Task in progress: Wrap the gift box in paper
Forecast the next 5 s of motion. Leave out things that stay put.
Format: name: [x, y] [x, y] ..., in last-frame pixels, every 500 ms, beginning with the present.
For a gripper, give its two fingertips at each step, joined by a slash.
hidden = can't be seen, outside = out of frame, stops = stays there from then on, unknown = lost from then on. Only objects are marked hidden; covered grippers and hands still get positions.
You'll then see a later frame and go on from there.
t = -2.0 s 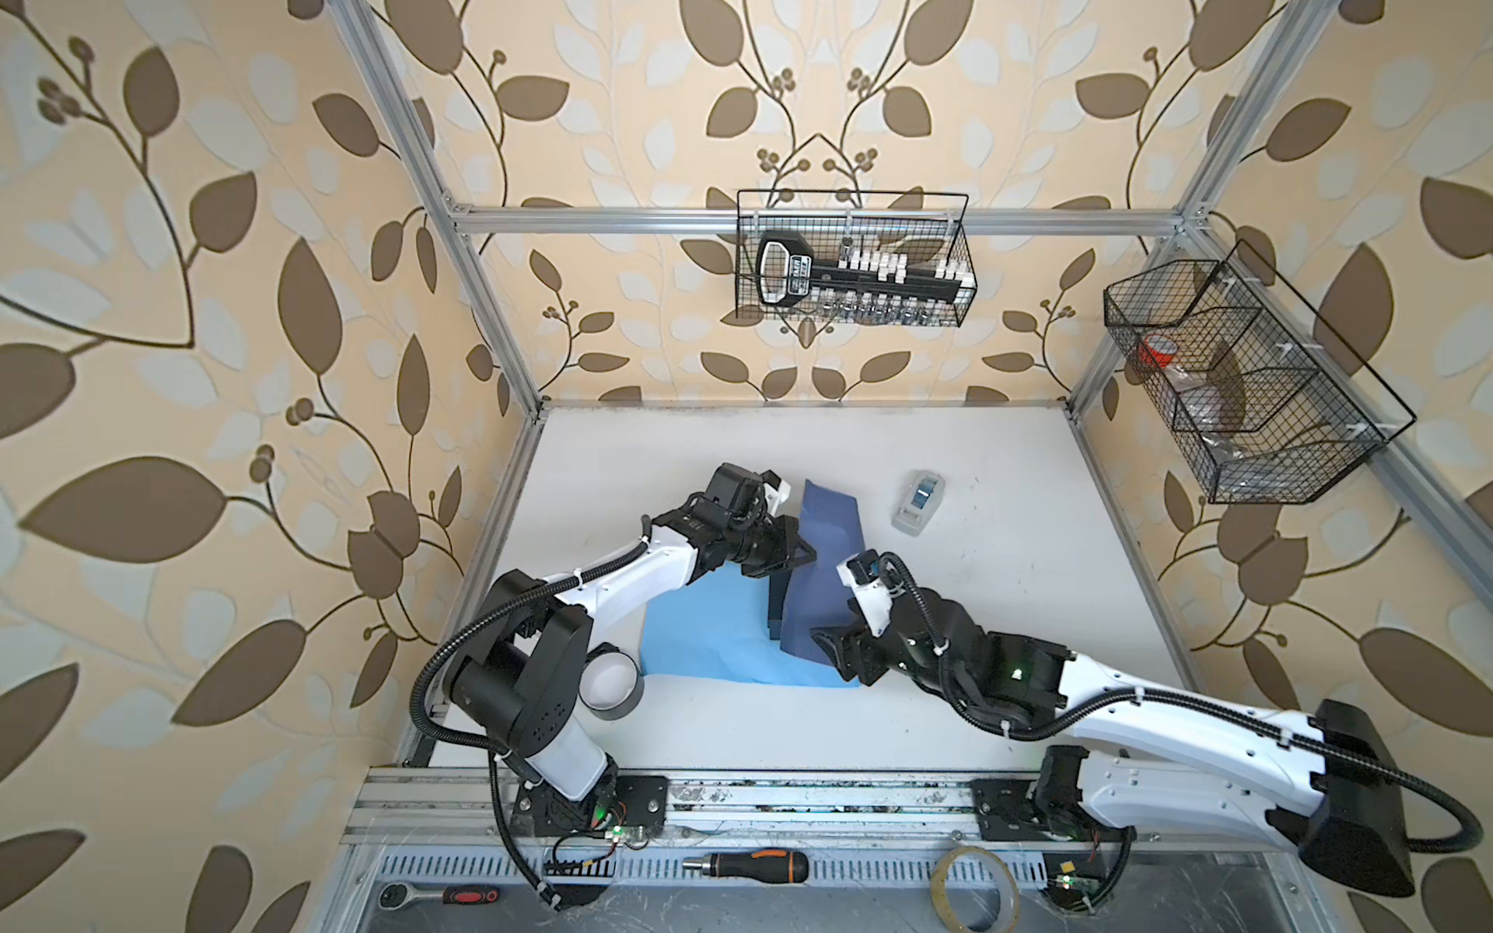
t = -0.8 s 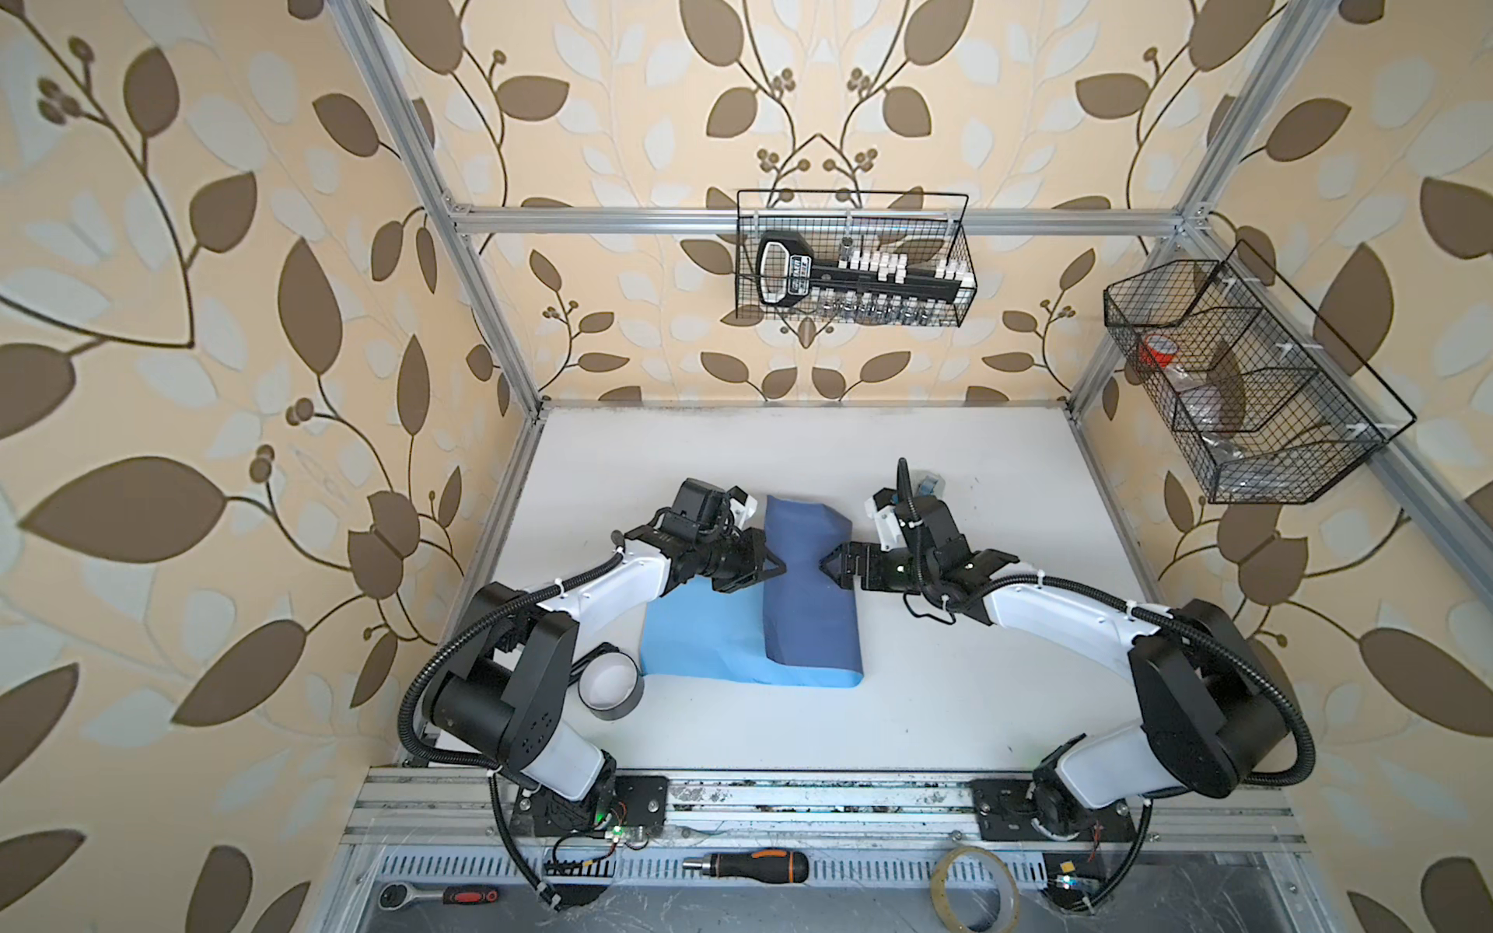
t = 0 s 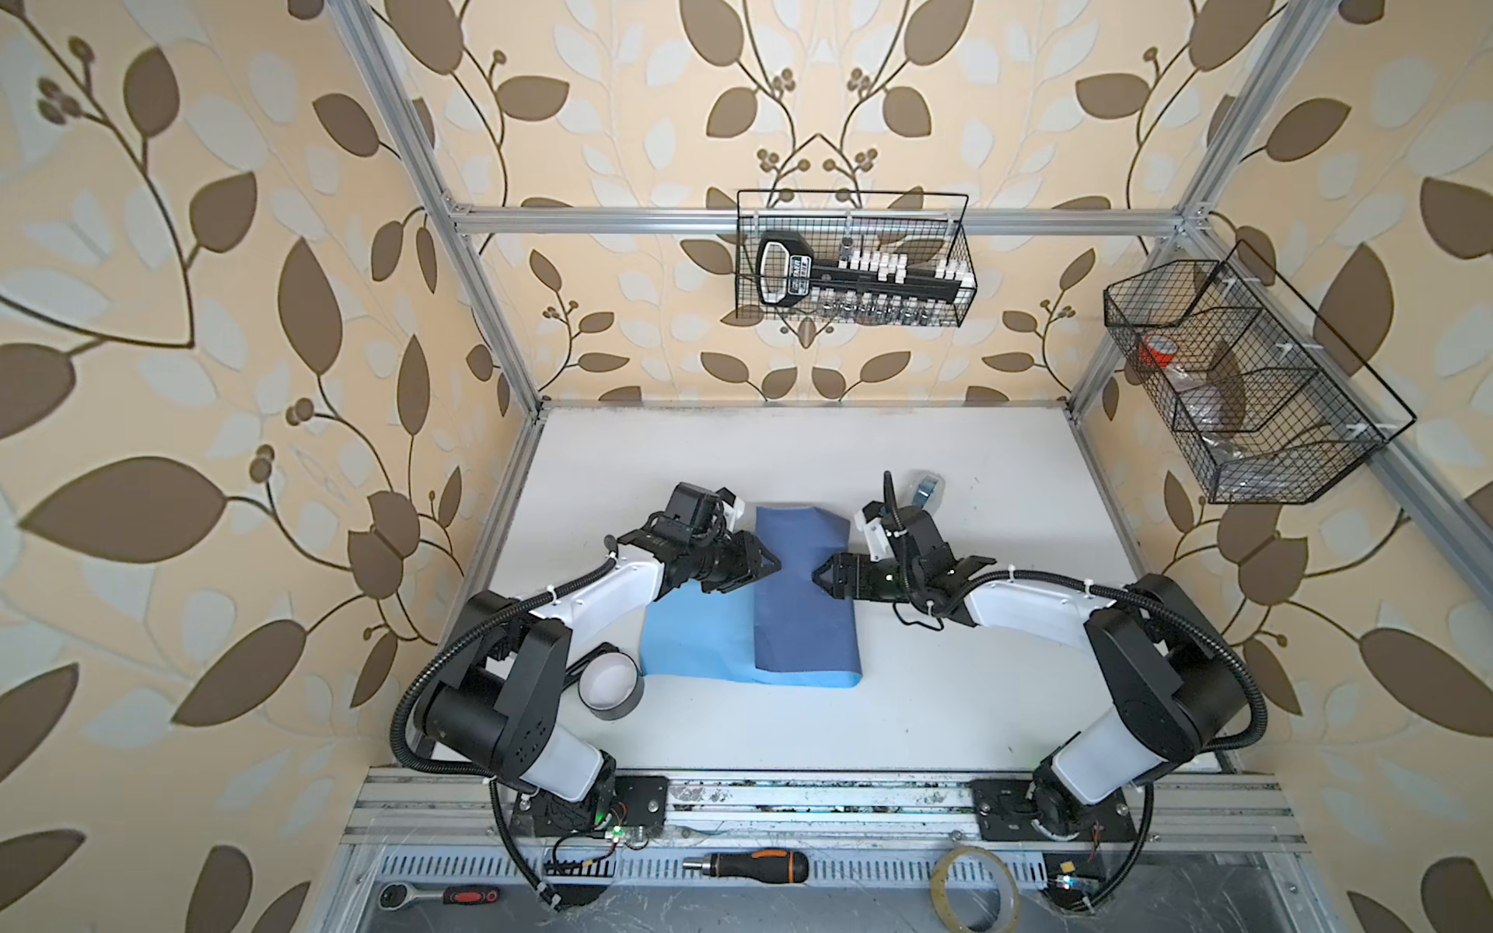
left gripper: [781, 562]/[779, 569] [781, 569]/[779, 576] [781, 578]/[779, 585] [786, 576]/[784, 583] [790, 575]/[787, 582] [793, 574]/[791, 581] [793, 574]/[791, 581] [781, 575]/[780, 583] [751, 580]/[751, 588] [721, 584]/[723, 593] [711, 585]/[713, 595]
right gripper: [812, 574]/[833, 595] [812, 574]/[833, 595] [819, 574]/[840, 595] [815, 576]/[841, 592] [826, 569]/[852, 585] stops

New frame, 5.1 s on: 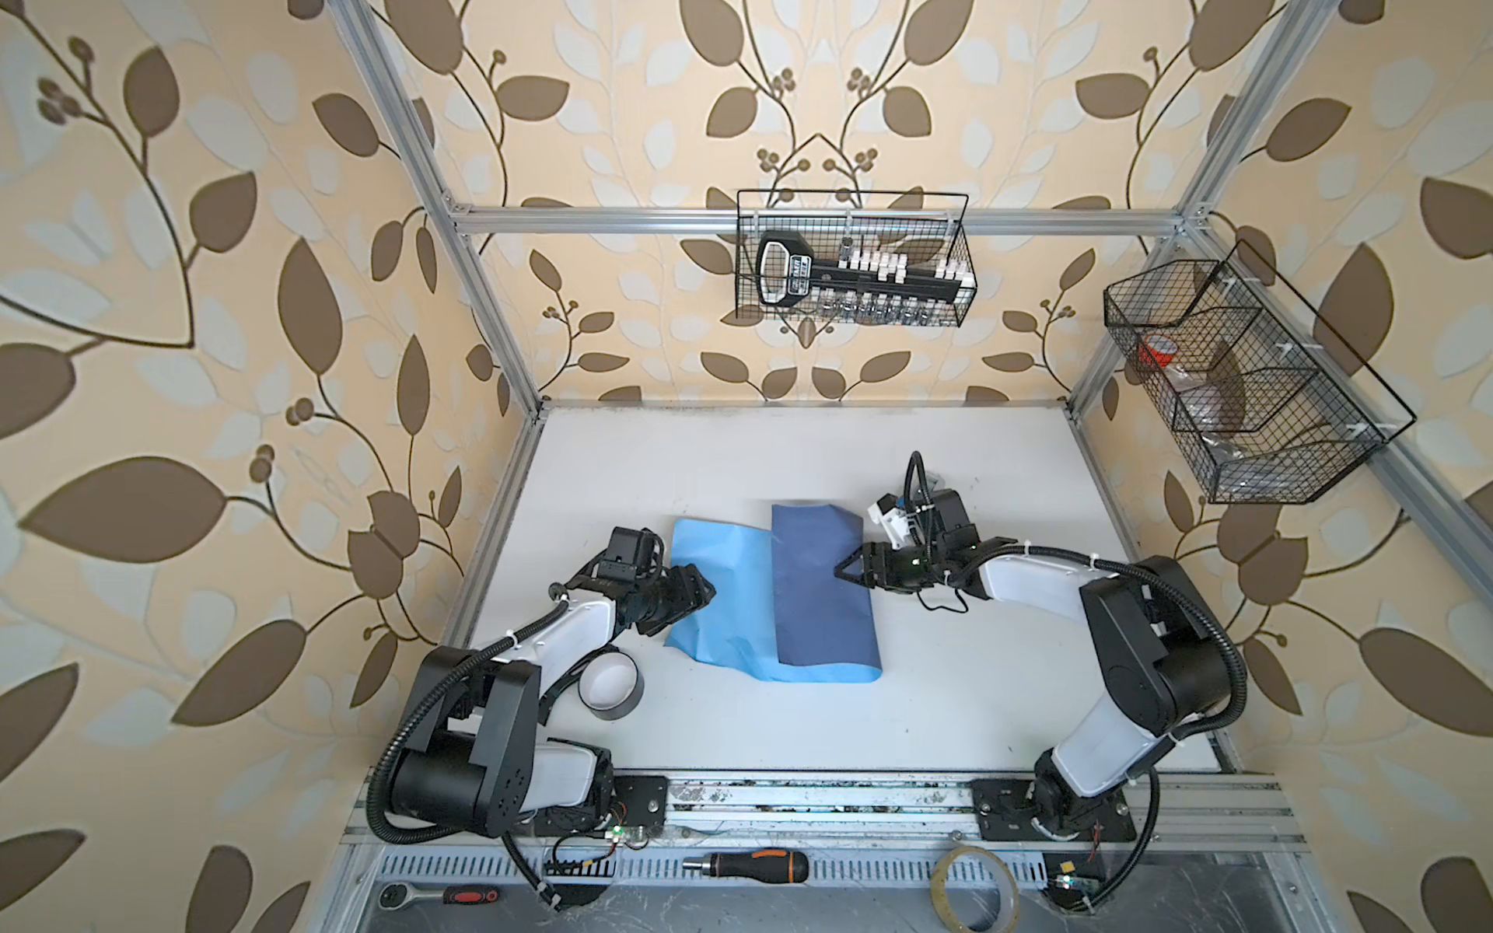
blue wrapping paper: [779, 595] [780, 598] [781, 596] [777, 597] [777, 597] [777, 596] [777, 595] [791, 588] [804, 590] stops
left gripper: [712, 585]/[714, 595] [703, 577]/[704, 589] [715, 577]/[714, 587] [712, 585]/[709, 592] [700, 583]/[697, 590] [692, 580]/[690, 587] [686, 576]/[683, 583] [730, 553]/[729, 560] [787, 546]/[784, 553] [840, 549]/[838, 556] [860, 562]/[858, 569]

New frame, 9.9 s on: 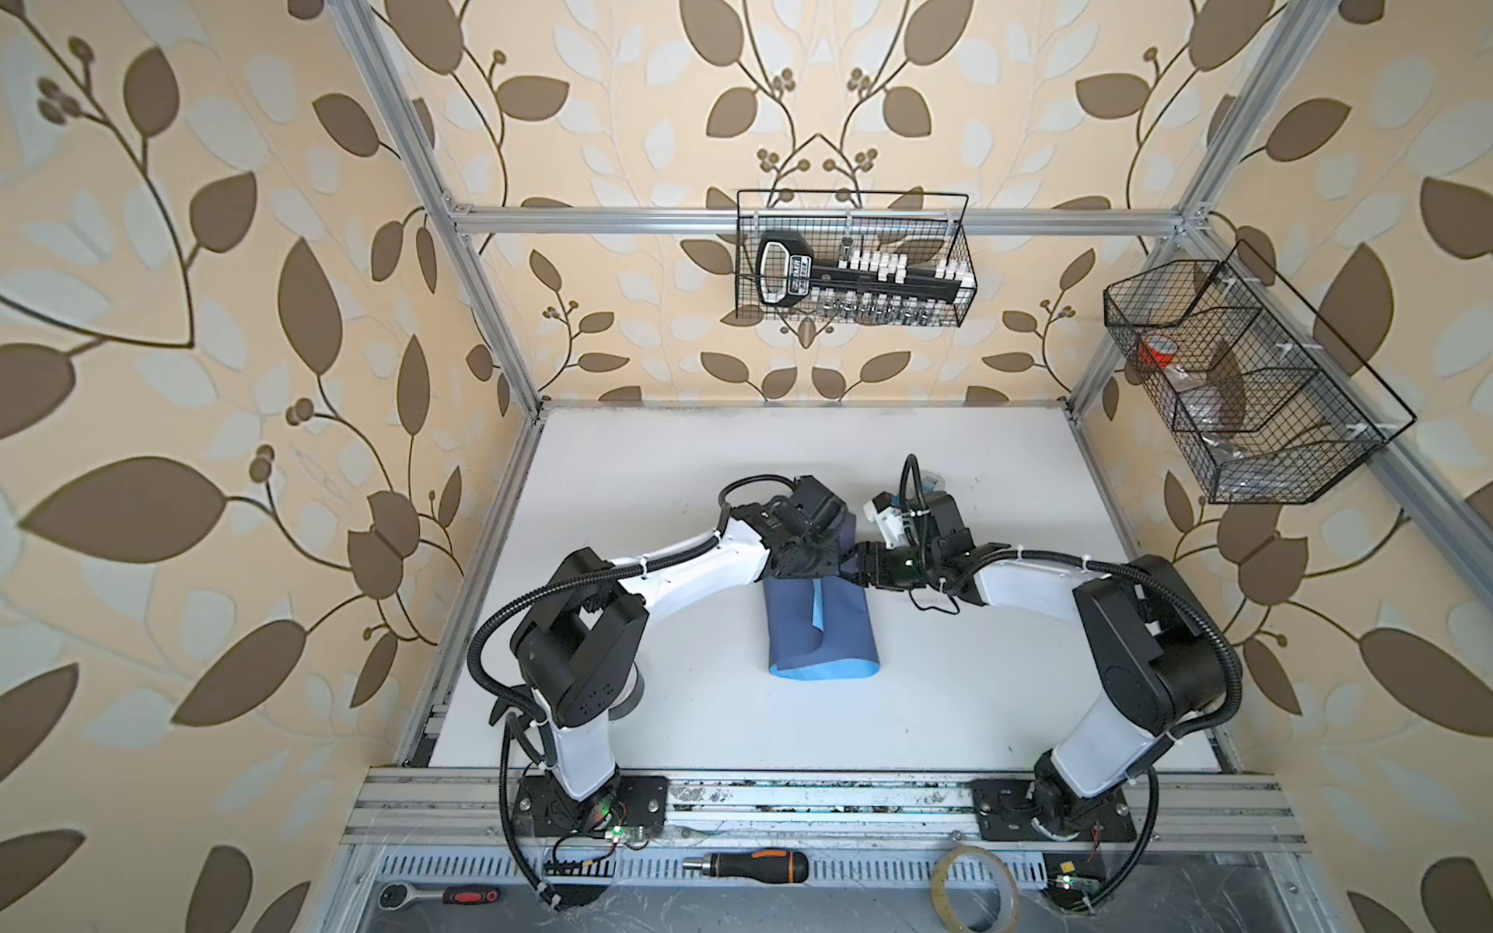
right gripper: [833, 569]/[856, 583] [831, 568]/[855, 583] [829, 566]/[853, 583] [827, 565]/[852, 583] [826, 564]/[851, 583] [826, 564]/[851, 583] [826, 562]/[852, 583] [832, 562]/[857, 583] [854, 562]/[875, 581] [870, 555]/[893, 574] [837, 571]/[861, 585]

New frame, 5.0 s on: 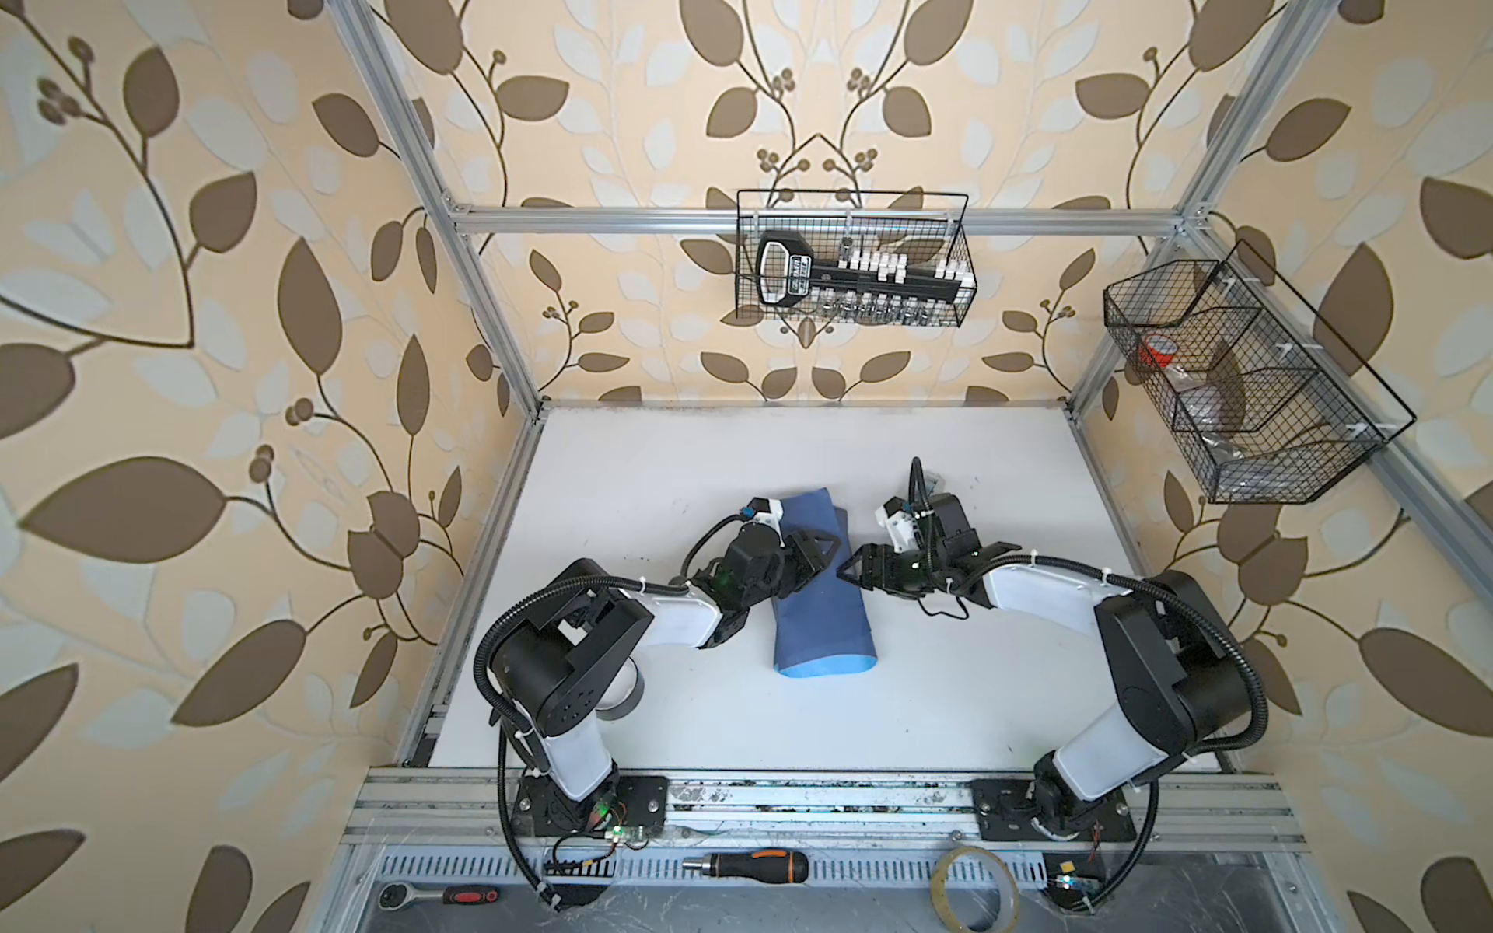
left gripper: [837, 539]/[817, 571] [825, 544]/[813, 571] [813, 550]/[809, 571] [800, 555]/[805, 571] stops
right gripper: [837, 571]/[861, 585] [841, 572]/[865, 587] [844, 573]/[869, 589] [847, 574]/[873, 590] [836, 573]/[862, 589] [825, 572]/[851, 588] [820, 571]/[845, 588] [819, 573]/[844, 589] [862, 530]/[886, 551] [897, 498]/[918, 520] [908, 493]/[923, 512]

